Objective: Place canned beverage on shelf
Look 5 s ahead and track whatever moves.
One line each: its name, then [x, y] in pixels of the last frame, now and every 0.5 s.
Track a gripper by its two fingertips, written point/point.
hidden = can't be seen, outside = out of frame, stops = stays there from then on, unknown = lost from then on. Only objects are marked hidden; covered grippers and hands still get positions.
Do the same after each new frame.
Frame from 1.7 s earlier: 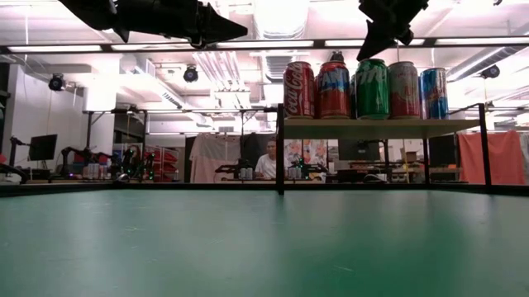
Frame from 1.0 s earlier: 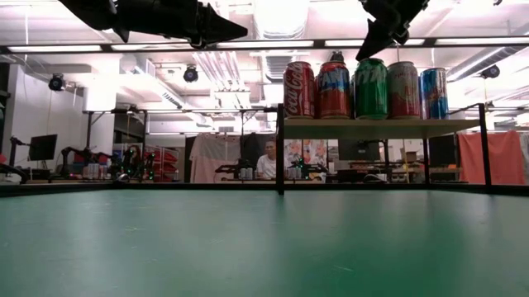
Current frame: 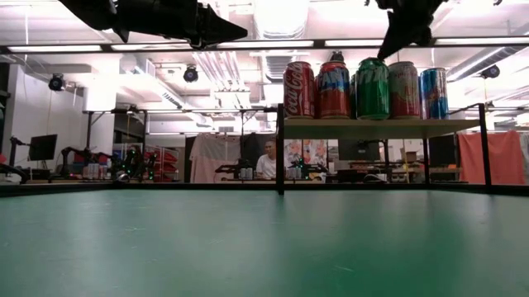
robot's left gripper: [245, 33]/[245, 33] [245, 34]/[245, 34] [244, 34]/[244, 34] [244, 34]/[244, 34] [244, 37]/[244, 37] [238, 40]/[238, 40] [225, 57]/[225, 57] stops
robot's right gripper: [378, 57]/[379, 57] [383, 63]/[383, 63] [383, 63]/[383, 63] [381, 63]/[381, 63] [381, 58]/[381, 58] [353, 40]/[353, 40] [347, 62]/[348, 62] [355, 71]/[355, 71] [357, 74]/[357, 74] [357, 77]/[357, 77] [352, 76]/[352, 76]

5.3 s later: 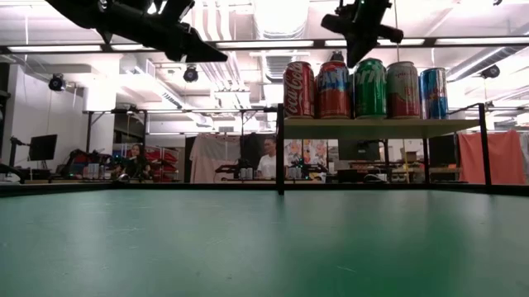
robot's left gripper: [225, 59]/[225, 59] [225, 58]/[225, 58] [225, 57]/[225, 57] [225, 56]/[225, 56] [226, 56]/[226, 56] [226, 54]/[226, 54] [226, 53]/[226, 53] [228, 52]/[228, 52] [219, 9]/[219, 9] [212, 6]/[212, 6] [212, 7]/[212, 7]
robot's right gripper: [350, 69]/[350, 69] [365, 72]/[365, 72] [359, 75]/[360, 75] [360, 65]/[361, 65] [354, 80]/[354, 80] [348, 83]/[348, 83] [361, 70]/[361, 70] [331, 26]/[332, 26] outside outside outside

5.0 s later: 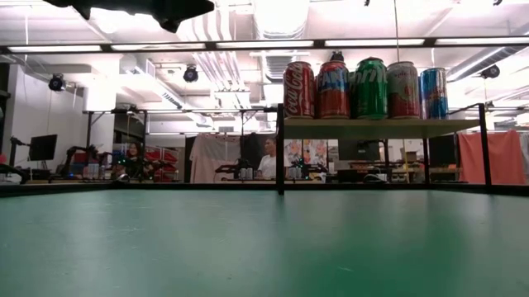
slim blue and silver Red Bull can: hidden hidden hidden hidden [469, 64] [354, 78] [308, 70] [297, 73] [287, 76] [283, 66] [271, 32]
robot's left gripper: [212, 7]/[212, 7] [212, 5]/[212, 5] [212, 9]/[212, 9] [212, 10]/[212, 10] [219, 9]/[217, 5] [263, 34]/[253, 13] [282, 89]/[286, 80] [286, 91]/[288, 84] [289, 90]/[293, 82] [288, 88]/[292, 82] [276, 47]/[280, 34]
robot's right gripper: outside outside outside outside [475, 40]/[507, 60] [350, 56]/[369, 64] [302, 50]/[320, 57] [288, 57]/[305, 63] [279, 56]/[295, 62] [269, 36]/[296, 48] outside

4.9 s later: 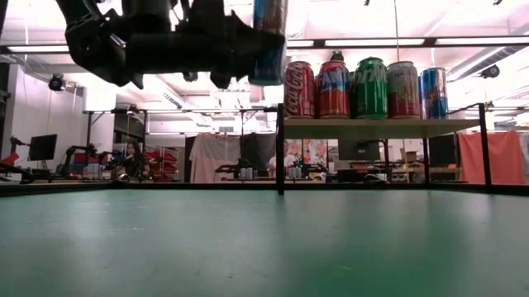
slim blue and silver Red Bull can: [269, 35] [275, 21] [275, 21] [289, 23] [356, 33] [422, 43] [444, 58] [448, 67] [455, 76] [453, 78] [450, 83]
robot's left gripper: [278, 55]/[282, 43] [282, 36]/[287, 22] [282, 35]/[287, 21] [282, 35]/[289, 11] [282, 37]/[289, 14] [282, 38]/[289, 15] [282, 38]/[289, 16] [282, 26]/[291, 6] [285, 15]/outside [274, 3]/outside outside
robot's right gripper: outside outside outside/[284, 6] outside outside [408, 21]/[424, 26] [424, 40]/[440, 44] [429, 48]/[446, 50] [438, 58]/[459, 59] [437, 63]/[459, 63] [434, 67]/[456, 66]

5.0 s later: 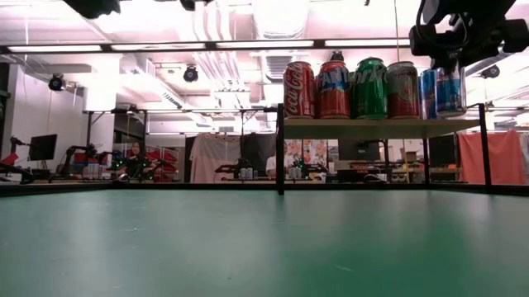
robot's left gripper: outside outside outside outside outside [223, 5]/outside [215, 13]/[222, 10] stops
robot's right gripper: [434, 67]/[456, 66] [436, 71]/[461, 69] [433, 71]/[462, 68] [427, 49]/[455, 47] [384, 23]/[406, 22] [350, 17]/[360, 23] [372, 10]/[372, 10] [412, 31]/[412, 31] [431, 50]/[432, 50] [436, 56]/[437, 56] [436, 58]/[436, 58]

